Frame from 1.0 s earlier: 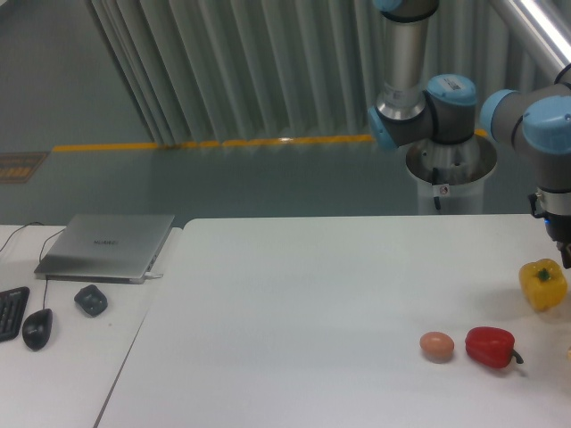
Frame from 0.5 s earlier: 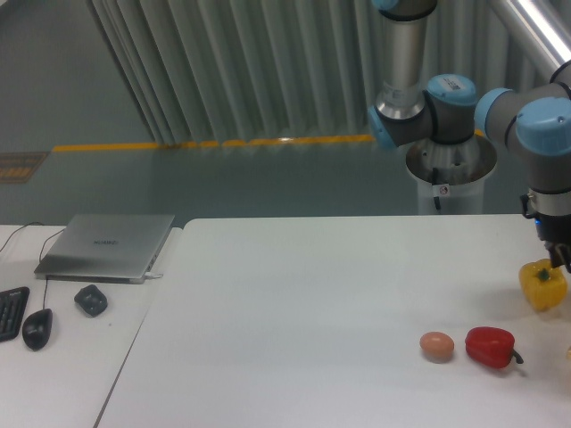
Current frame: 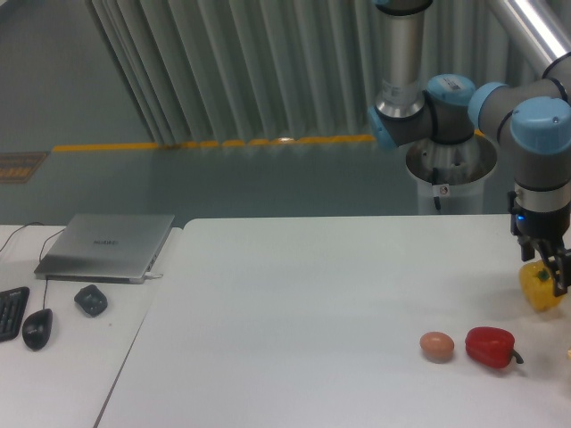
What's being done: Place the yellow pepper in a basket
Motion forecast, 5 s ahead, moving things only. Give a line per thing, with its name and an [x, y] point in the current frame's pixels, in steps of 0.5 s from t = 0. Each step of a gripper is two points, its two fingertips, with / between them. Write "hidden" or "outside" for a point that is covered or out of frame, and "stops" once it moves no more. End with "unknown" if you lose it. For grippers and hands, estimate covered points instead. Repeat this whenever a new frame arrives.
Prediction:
black keyboard: [9, 313] [9, 313] [9, 313] [9, 313] [9, 313] [9, 313] [9, 313] [8, 314] [7, 316] [4, 324] [2, 328]
gripper: [559, 290]/[528, 259] [544, 280]/[515, 247] [554, 289]/[524, 255] [560, 296]/[531, 260] [557, 298]/[528, 261] [555, 299]/[528, 263] [548, 289]/[538, 275] outside/[566, 264] outside outside outside

